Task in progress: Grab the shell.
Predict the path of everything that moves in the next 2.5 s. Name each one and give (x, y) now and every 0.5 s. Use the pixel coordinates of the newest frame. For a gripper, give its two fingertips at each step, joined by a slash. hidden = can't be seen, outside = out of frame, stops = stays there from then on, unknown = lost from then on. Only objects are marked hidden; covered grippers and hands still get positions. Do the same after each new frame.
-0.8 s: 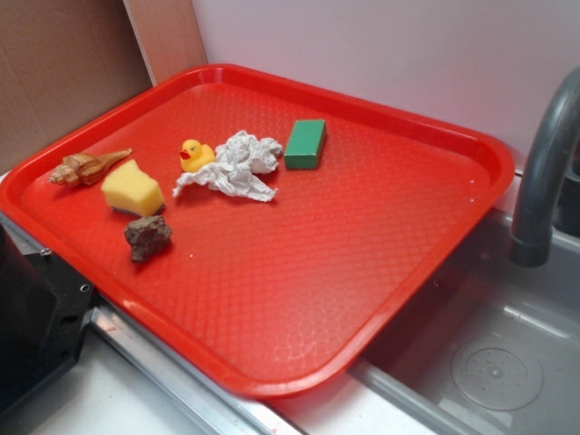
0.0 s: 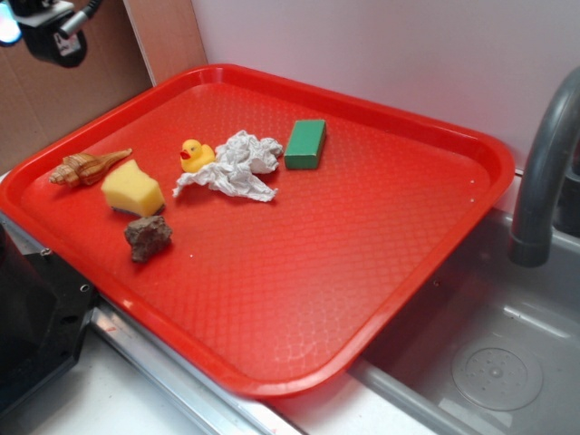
brown spiral seashell: (87, 169) (87, 169) (87, 169) (95, 151) (103, 134) (109, 120)
yellow sponge: (132, 190) (132, 190) (132, 190) (140, 193) (148, 196) (155, 198)
robot's right gripper: (15, 45)/(69, 61) (1, 104)/(49, 118) (44, 153)/(83, 172) (93, 169)/(128, 193) (93, 176)/(121, 194) (103, 108)/(135, 127)

